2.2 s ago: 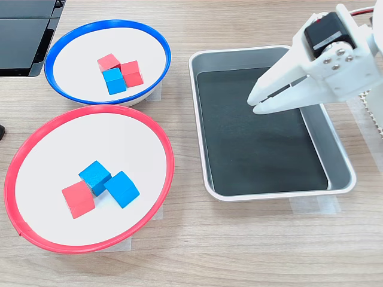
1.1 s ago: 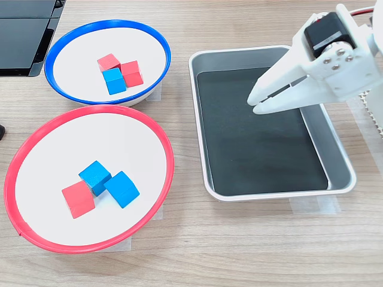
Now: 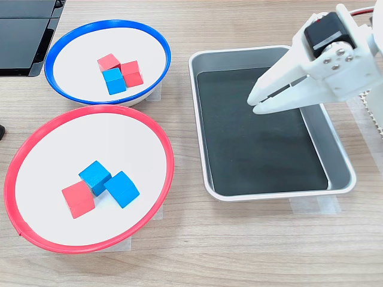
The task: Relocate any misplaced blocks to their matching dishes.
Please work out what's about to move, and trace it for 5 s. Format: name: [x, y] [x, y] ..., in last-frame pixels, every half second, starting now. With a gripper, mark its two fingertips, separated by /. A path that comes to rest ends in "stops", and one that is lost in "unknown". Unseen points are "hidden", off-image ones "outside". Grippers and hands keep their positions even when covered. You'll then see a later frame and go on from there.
gripper: [257, 103]/[257, 103] [251, 81]/[251, 80] [177, 64]/[178, 62] [146, 60]/[147, 58] [134, 70]/[145, 65] [145, 75]/[161, 70] [139, 79]/[157, 73] [138, 88]/[157, 82] [135, 93]/[155, 86] [135, 89]/[150, 84] [133, 89]/[144, 85]

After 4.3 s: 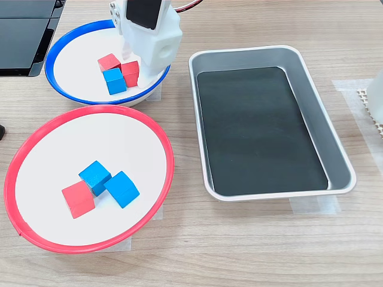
red cube: [132, 74] [131, 73] [129, 72] [130, 72] [111, 56] [86, 116] [77, 181] [93, 193] [99, 215] [99, 202] [98, 202]
red cube: [78, 199] [78, 199] [78, 199] [78, 199] [78, 199] [78, 199] [78, 199] [78, 199] [78, 199] [73, 187] [73, 187]
gripper: [135, 92]/[152, 85] [133, 89]/[145, 85] [130, 89]/[141, 85] [128, 87]/[128, 87] [108, 51]/[108, 51] [77, 130]/[78, 129] [85, 199]/[85, 198] [98, 215]/[97, 214] [113, 215]/[109, 205] [124, 213]/[115, 196] [131, 195]/[120, 177]

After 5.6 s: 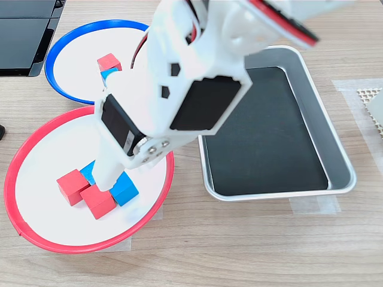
red cube: [98, 202] [98, 202] [98, 202] [98, 202] [98, 201] [95, 195] [93, 193] [90, 188] [88, 186] stops
red cube: [73, 187] [73, 187] [73, 187] [73, 187] [73, 187] [71, 183] [69, 181] [68, 176] [67, 174] stops
blue cube: [121, 188] [121, 188] [121, 188] [121, 188] [121, 187] [120, 184] [119, 184] [119, 183] [122, 182] [122, 184] [118, 171]
blue cube: [95, 176] [95, 176] [95, 176] [95, 176] [95, 175] [94, 170] [93, 167] [92, 163] [93, 160] hidden hidden
gripper: [137, 189]/[127, 173] [141, 193]/[132, 178] [140, 196]/[132, 181] [142, 206]/[134, 192] [143, 209]/[134, 195] [137, 204]/[130, 190] [138, 201]/[131, 187] [135, 198]/[128, 184] [133, 195]/[127, 181] [132, 193]/[131, 191] [127, 198]/[126, 197]

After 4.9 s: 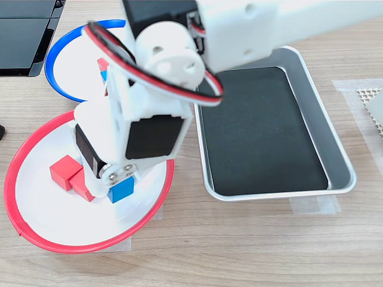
blue cube: [120, 186] [111, 113] [118, 65] [127, 79] [126, 83] [124, 85] stops
gripper: [131, 199]/[131, 198] [119, 140]/[119, 139] [124, 88]/[124, 87] [133, 97]/[132, 96] [133, 104]/[130, 100] [134, 99]/[127, 87] [129, 77]/[123, 64] [116, 66]/[110, 54] [117, 67]/[111, 55] [115, 72]/[109, 59] [118, 75]/[112, 64]

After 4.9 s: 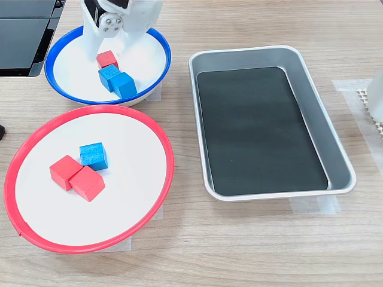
red cube: [107, 62] [109, 62] [110, 62] [99, 63] [98, 106] [106, 160] [112, 190] [109, 196] stops
gripper: [115, 72]/[110, 60] [118, 78]/[113, 67] [114, 77]/[113, 76] [102, 66]/[101, 65] [97, 116]/[96, 115] [119, 172]/[119, 172] [113, 196]/[112, 195] [125, 202]/[113, 190] [114, 163]/[104, 148] [111, 134]/[108, 118] [105, 143]/[104, 126]

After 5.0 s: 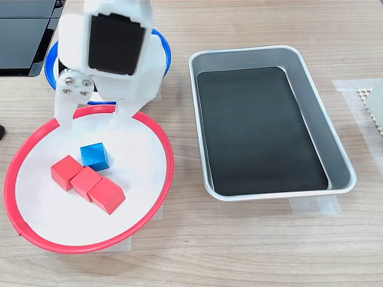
blue cube: [95, 157] [95, 157] [95, 157] [95, 157] [95, 157] [95, 157] [92, 159] [97, 160] [99, 161] [79, 136] [81, 38]
gripper: [105, 143]/[104, 126] [107, 151]/[107, 135] [110, 155]/[109, 138] [106, 155]/[106, 138] [108, 169]/[108, 151] [109, 172]/[108, 155] [110, 171]/[110, 155] [112, 171]/[111, 159] [107, 173]/[107, 172] [90, 153]/[90, 153] [85, 63]/[85, 63]

